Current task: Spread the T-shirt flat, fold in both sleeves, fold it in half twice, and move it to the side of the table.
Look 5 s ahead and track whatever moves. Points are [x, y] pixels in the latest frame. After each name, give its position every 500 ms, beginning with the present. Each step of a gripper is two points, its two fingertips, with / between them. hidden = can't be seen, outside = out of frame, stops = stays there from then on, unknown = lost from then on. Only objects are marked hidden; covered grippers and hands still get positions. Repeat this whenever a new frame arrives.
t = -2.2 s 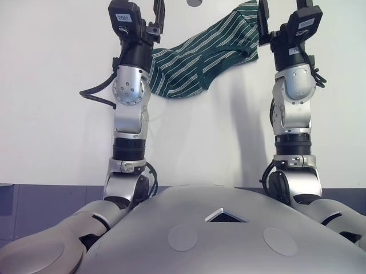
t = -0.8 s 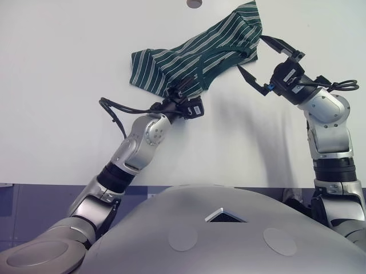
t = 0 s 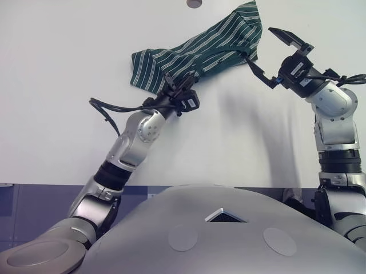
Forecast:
green striped T-shirt: [201, 55] [199, 58] [200, 58] [201, 58] [203, 58] [206, 56] [206, 55] [207, 54] [217, 75] [223, 97] [208, 73]
left gripper: [194, 74]/[192, 81] [197, 73]/[196, 77] [197, 71]/[197, 73] [194, 67]/[195, 69] [190, 60]/[192, 62] [180, 42]/[181, 45] [179, 38]/[181, 41] [180, 34]/[182, 37] [192, 82]/[194, 86] [198, 110]/[199, 115] outside
right gripper: [244, 55]/[268, 28] [249, 69]/[263, 44] [248, 52]/[257, 36] [253, 40]/[256, 36] [259, 37]/[260, 34] [251, 52]/[254, 46] [245, 61]/[250, 49] [254, 41]/[257, 33] [270, 68]/[270, 65] [278, 94]/[277, 92] outside

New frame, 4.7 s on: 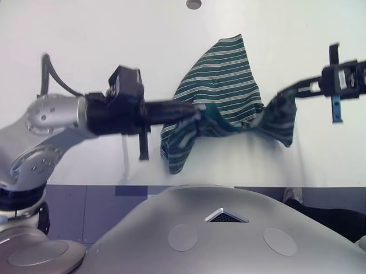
green striped T-shirt: [222, 102] [198, 53] [174, 5] [185, 40] [196, 75] [204, 102] [205, 96] stops
left gripper: [197, 106]/[197, 111] outside outside outside outside [167, 40]/[172, 58] [135, 11]/[164, 17] [124, 60]/[143, 64] [127, 119]/[126, 127] [128, 116]/[129, 120] [137, 116]/[139, 118]
right gripper: [279, 95]/[278, 92] outside outside outside outside [229, 51]/[235, 36] [246, 36]/[256, 22] [261, 52]/[274, 42] [271, 73]/[285, 67] [271, 71]/[285, 66] [269, 70]/[283, 64]

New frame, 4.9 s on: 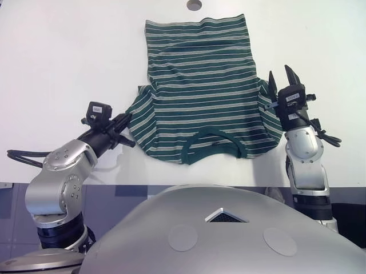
left gripper: [129, 113]/[132, 115] [167, 128]/[169, 130] [169, 79]/[177, 86] [135, 24]/[146, 25] [120, 2]/[132, 1] [120, 5]/[132, 5] [125, 7]/[140, 14] [134, 54]/[144, 67] [148, 132]/[143, 149] [158, 135]/[153, 149] [162, 143]/[159, 150]
right gripper: [271, 70]/[285, 64] [263, 68]/[278, 63] [274, 73]/[289, 67] [278, 94]/[290, 99] [283, 104]/[289, 107] [263, 91]/[267, 90] [242, 82]/[251, 78] [249, 105]/[258, 95] [275, 149]/[279, 135] [253, 150]/[255, 139] [245, 149]/[244, 143]

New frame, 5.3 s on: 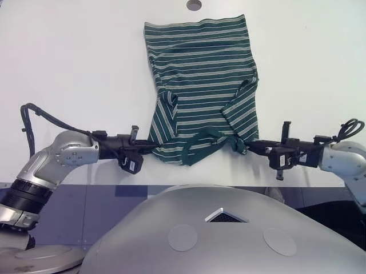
green striped T-shirt: [202, 89] [201, 116] [204, 101] [200, 90] [197, 85] [196, 82] [195, 81] [195, 81] [199, 86] [219, 103] [239, 109]
left gripper: [160, 145]/[159, 148] [142, 178]/[143, 186] [156, 91]/[156, 98] [156, 63]/[154, 68] [148, 56]/[148, 63] [140, 47]/[142, 58] outside outside outside outside [190, 115]/[187, 128]
right gripper: [245, 147]/[244, 143] [265, 182]/[264, 177] [272, 97]/[271, 92] [254, 63]/[254, 59] [243, 55]/[246, 49] [241, 51]/[249, 41] [170, 50]/[178, 31] [159, 85]/[173, 70] [164, 116]/[175, 103] [210, 137]/[213, 123] [263, 111]/[265, 94]

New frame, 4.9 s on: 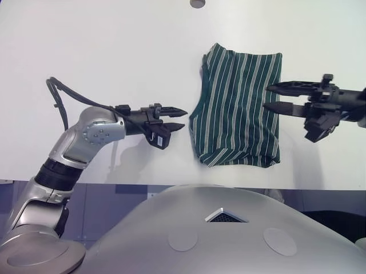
green striped T-shirt: [239, 108] [238, 109] [237, 109] [236, 109] [232, 120] [225, 130] [226, 117] [226, 108] [228, 101] stops
left gripper: [188, 113]/[185, 125] [201, 124]/[196, 139] [213, 133]/[206, 149] [214, 138]/[210, 146] [201, 157]/[200, 160] [190, 151]/[188, 154] [202, 99]/[201, 103] [202, 69]/[204, 75] [193, 41]/[202, 54] [223, 44]/[219, 71] [222, 65]/[218, 85]
right gripper: [262, 105]/[266, 88] [264, 136]/[261, 119] [265, 160]/[257, 144] [260, 154]/[258, 148] [260, 159]/[259, 155] [265, 156]/[264, 152] [264, 121]/[263, 117] [260, 100]/[262, 94] [262, 78]/[271, 67] [261, 69]/[274, 61] [290, 36]/[305, 31]

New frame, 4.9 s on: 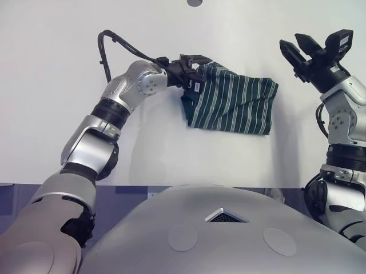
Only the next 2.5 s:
green striped T-shirt: [228, 101] [229, 98] [223, 83] [132, 56] [72, 42] [70, 43]
left gripper: [213, 60]/[209, 78] [260, 82]/[255, 111] [239, 71]/[236, 95] [124, 43]/[137, 55] [69, 16]/[101, 18] [91, 0]/[135, 0]
right gripper: [280, 40]/[295, 34] [327, 20]/[346, 20] [325, 23]/[346, 24] [328, 10]/[351, 10] [303, 0]/[334, 0] [265, 0]/[306, 0]

